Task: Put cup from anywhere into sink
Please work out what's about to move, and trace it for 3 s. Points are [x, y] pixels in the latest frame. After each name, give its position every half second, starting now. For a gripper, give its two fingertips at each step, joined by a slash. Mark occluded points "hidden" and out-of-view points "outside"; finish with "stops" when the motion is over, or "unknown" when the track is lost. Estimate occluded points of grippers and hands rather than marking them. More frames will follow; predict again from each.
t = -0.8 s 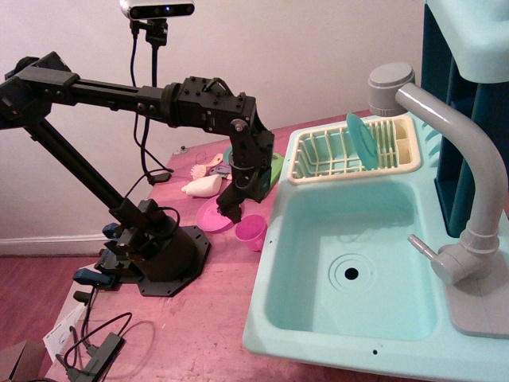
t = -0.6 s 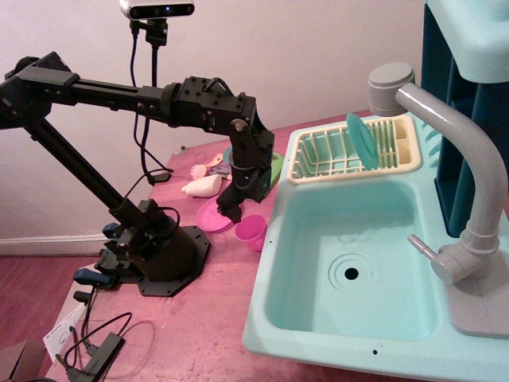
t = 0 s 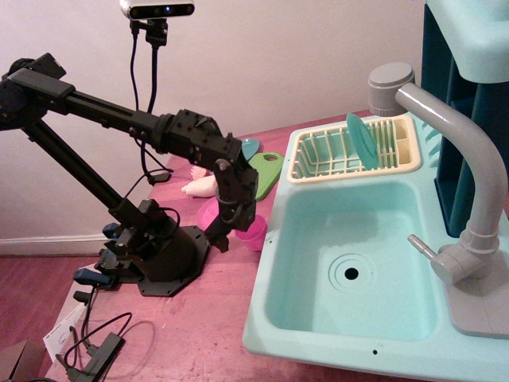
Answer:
pink plastic cup: [251, 232] [252, 234] [253, 236] [256, 230] [258, 216] [258, 178] [306, 139]
black robot gripper: [224, 251]/[241, 224] [237, 267]/[253, 239] [243, 260]/[255, 234] [247, 247]/[252, 235] [248, 231]/[252, 223] [244, 189]/[249, 181] [288, 152]/[293, 144]

